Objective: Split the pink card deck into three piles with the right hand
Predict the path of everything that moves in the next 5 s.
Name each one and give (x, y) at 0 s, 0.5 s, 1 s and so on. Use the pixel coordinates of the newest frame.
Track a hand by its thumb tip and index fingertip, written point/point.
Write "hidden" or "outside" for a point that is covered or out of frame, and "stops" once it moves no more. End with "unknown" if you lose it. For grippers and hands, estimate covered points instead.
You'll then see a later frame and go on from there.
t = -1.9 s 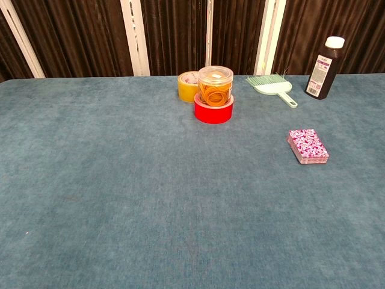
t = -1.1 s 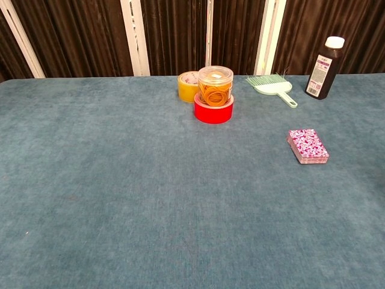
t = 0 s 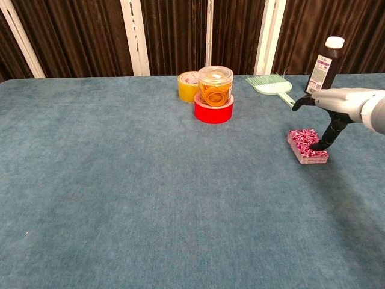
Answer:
pink card packet: (308, 144) (308, 144) (308, 144) (308, 144) (308, 144) (308, 144) (308, 144) (307, 147) (305, 140) (333, 132) (351, 139)
right robot hand: (310, 147)/(294, 109) (309, 154)/(294, 121) (313, 158)/(297, 125) (313, 158)/(297, 120) (314, 158)/(298, 118) (317, 160)/(300, 120) (316, 161)/(301, 123) (313, 163)/(302, 132) (312, 156)/(301, 126) (341, 149)/(328, 118) (359, 156)/(347, 125)

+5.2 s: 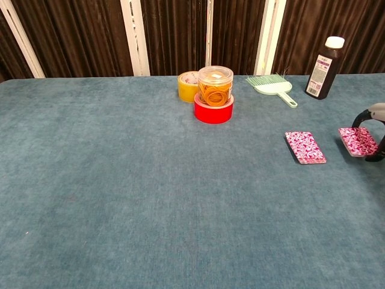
pink card packet: (359, 141) (357, 149) (357, 149) (357, 149) (357, 149) (357, 149) (357, 149) (357, 149) hidden hidden (357, 149)
pink card packet: (306, 147) (306, 147) (306, 147) (306, 147) (306, 147) (305, 148) (304, 145) (293, 149) (273, 158) (261, 164) (259, 166)
right robot hand: (366, 158)/(354, 128) (369, 163)/(353, 123) (337, 159)/(320, 118) (318, 159)/(300, 120) (318, 163)/(301, 127) (318, 163)/(304, 132) (318, 160)/(303, 130) (309, 165)/(293, 132) (289, 176)/(272, 141) (281, 180)/(260, 138) (317, 159)/(292, 108)

